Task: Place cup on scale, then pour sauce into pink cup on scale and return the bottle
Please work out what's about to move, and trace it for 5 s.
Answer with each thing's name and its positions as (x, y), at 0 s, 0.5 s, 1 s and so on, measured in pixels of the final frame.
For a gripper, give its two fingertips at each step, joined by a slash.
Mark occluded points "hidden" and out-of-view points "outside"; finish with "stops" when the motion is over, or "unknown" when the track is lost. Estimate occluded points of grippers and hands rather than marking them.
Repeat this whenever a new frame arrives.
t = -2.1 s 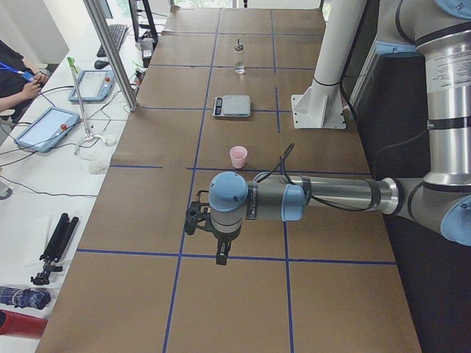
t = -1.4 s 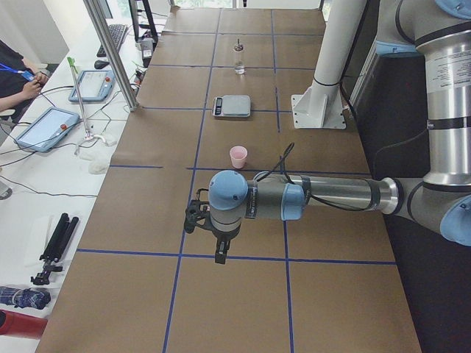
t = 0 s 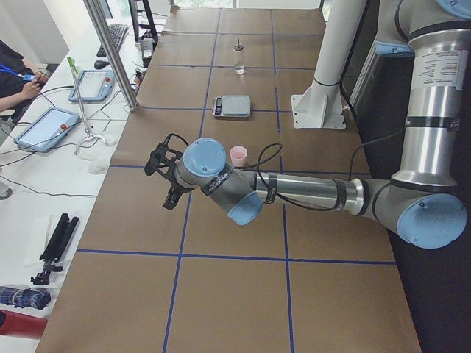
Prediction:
pink cup: (238, 157) (238, 157) (238, 157) (238, 157) (238, 157) (238, 157) (238, 157) (237, 144) (235, 125) (233, 105) (232, 96)
robot's left gripper: (169, 200)/(182, 176) (169, 194)/(186, 174) (188, 181)/(200, 162) (222, 162)/(225, 145) (239, 158)/(239, 149) (241, 160)/(240, 151) (241, 165)/(240, 156) (242, 159)/(242, 158) (241, 136)/(241, 135) (235, 102)/(235, 102) (231, 95)/(231, 94)

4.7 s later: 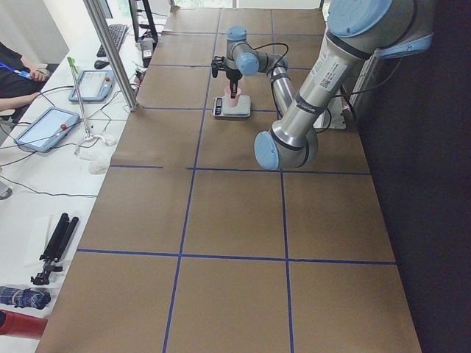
robot's left gripper: (233, 98)/(233, 98) (232, 95)/(232, 95) (233, 98)/(233, 97) (233, 97)/(234, 86) (218, 105)/(225, 92) (179, 160)/(192, 146) (170, 254)/(185, 230) (181, 268)/(194, 241) (182, 267)/(194, 239) (182, 266)/(195, 239) (186, 268)/(198, 241)
robot's right gripper: (226, 3)/outside (226, 3)/outside (226, 3)/outside (226, 2)/outside (225, 2)/outside (225, 4)/outside (228, 12)/(226, 8) (235, 26)/(235, 21) (242, 41)/(242, 35) (248, 53)/(248, 46) (246, 61)/(245, 54)

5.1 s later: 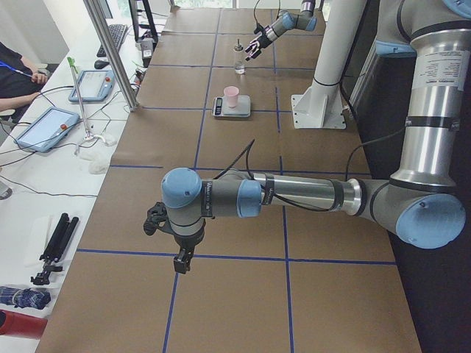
clear glass sauce bottle: (239, 59) (239, 59) (239, 59) (239, 59) (239, 59) (239, 59) (239, 58) (238, 57) (237, 56) (234, 55) (228, 52)
robot's left gripper: (187, 268)/(199, 241) (188, 266)/(199, 239) (189, 266)/(201, 238) (189, 266)/(201, 239) (189, 265)/(201, 238) (189, 265)/(201, 238) (189, 266)/(201, 238) (192, 267)/(203, 240) (192, 268)/(203, 240) (193, 268)/(204, 241) (198, 268)/(208, 240)
robot's right gripper: (245, 62)/(245, 54) (244, 62)/(243, 54) (243, 62)/(242, 54) (241, 63)/(240, 54) (237, 62)/(237, 53) (236, 61)/(235, 52) (235, 62)/(235, 53) (234, 65)/(234, 57) (232, 62)/(232, 57) (229, 60)/(229, 54) (222, 57)/(221, 50)

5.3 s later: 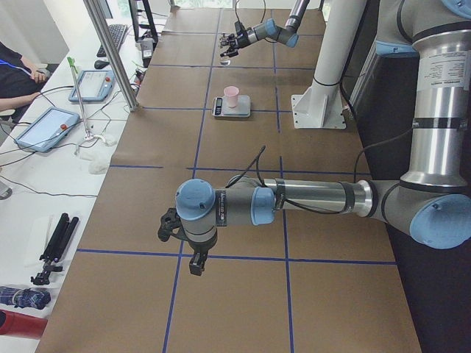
robot's right gripper: (219, 57)/(218, 50) (212, 59)/(211, 49) (214, 61)/(213, 49) (221, 68)/(220, 56) (221, 67)/(220, 56) (219, 63)/(218, 52) (217, 63)/(216, 54) (216, 61)/(216, 53) stops

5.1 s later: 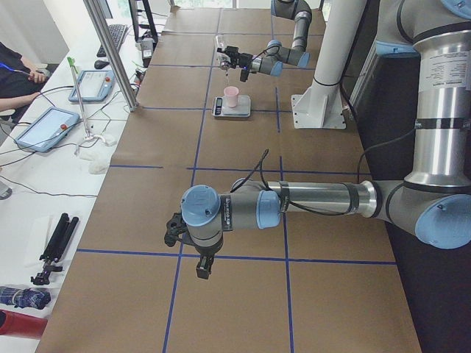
clear glass sauce bottle: (222, 54) (223, 55) (224, 58) (226, 60) (228, 59) (230, 57) (231, 56) (229, 53) (230, 53) (232, 55) (235, 57)
robot's right gripper: (216, 59)/(216, 51) (216, 59)/(216, 51) (217, 59)/(217, 51) (219, 63)/(218, 53) (221, 68)/(219, 55) (224, 66)/(221, 54) (224, 60)/(223, 51) (223, 57)/(223, 50) (225, 58)/(225, 52) (228, 61)/(228, 55) (229, 63)/(229, 57)

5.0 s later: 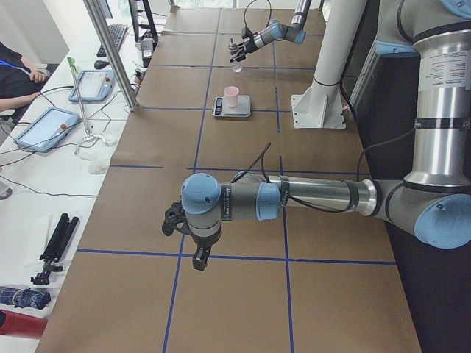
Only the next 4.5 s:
robot's right gripper: (229, 63)/(229, 56) (230, 64)/(231, 56) (231, 64)/(232, 56) (235, 67)/(235, 59) (240, 69)/(240, 60) (249, 69)/(248, 60) (253, 61)/(250, 53) (241, 51)/(239, 42) (232, 30)/(229, 21) (235, 1)/outside

